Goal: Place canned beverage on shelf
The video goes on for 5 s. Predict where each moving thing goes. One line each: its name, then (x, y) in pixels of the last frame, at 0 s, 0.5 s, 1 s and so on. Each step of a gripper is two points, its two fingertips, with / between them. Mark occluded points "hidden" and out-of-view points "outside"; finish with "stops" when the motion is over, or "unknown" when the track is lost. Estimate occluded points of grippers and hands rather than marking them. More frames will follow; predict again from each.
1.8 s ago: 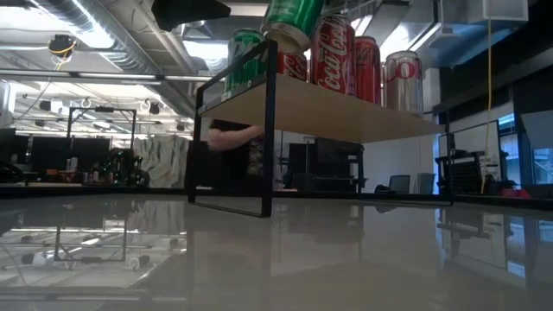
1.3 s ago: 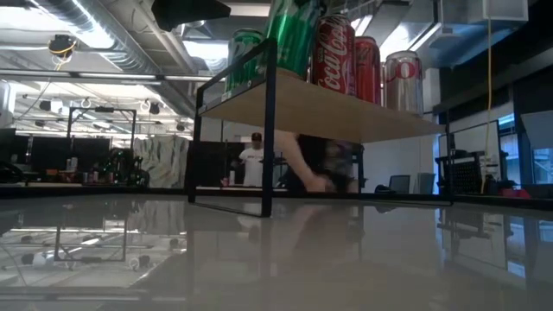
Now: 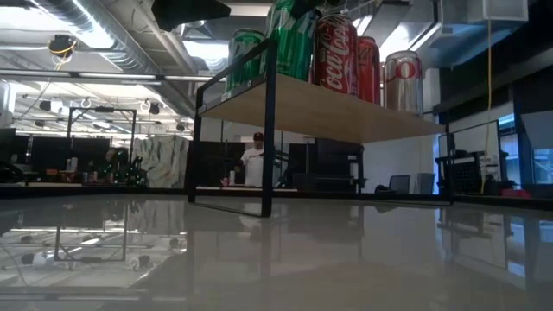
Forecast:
robot's left gripper: (231, 12)/outside (231, 12)/outside (231, 12)/outside (231, 12)/outside (231, 12)/outside (231, 12)/outside (233, 8)/outside outside outside outside (159, 12)/(159, 11)
robot's right gripper: (292, 14)/(282, 40) (292, 14)/(282, 40) (292, 14)/(282, 40) (292, 12)/(281, 41) (291, 18)/(281, 44) outside/(278, 11) outside outside outside outside outside

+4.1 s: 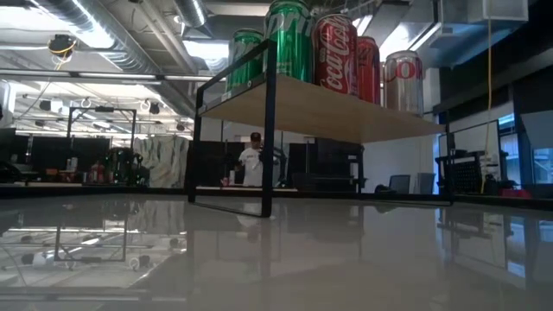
robot's left gripper: outside outside (159, 17)/(159, 17) (147, 33)/(147, 33) (144, 49)/(144, 49) (146, 65)/(146, 65) (145, 67)/(145, 67) (143, 86)/(143, 86) stops
robot's right gripper: outside outside outside outside (454, 28)/(454, 29) (445, 54)/(445, 55) (438, 72)/(437, 72) (434, 89)/(434, 89) (433, 102)/(433, 102) stops

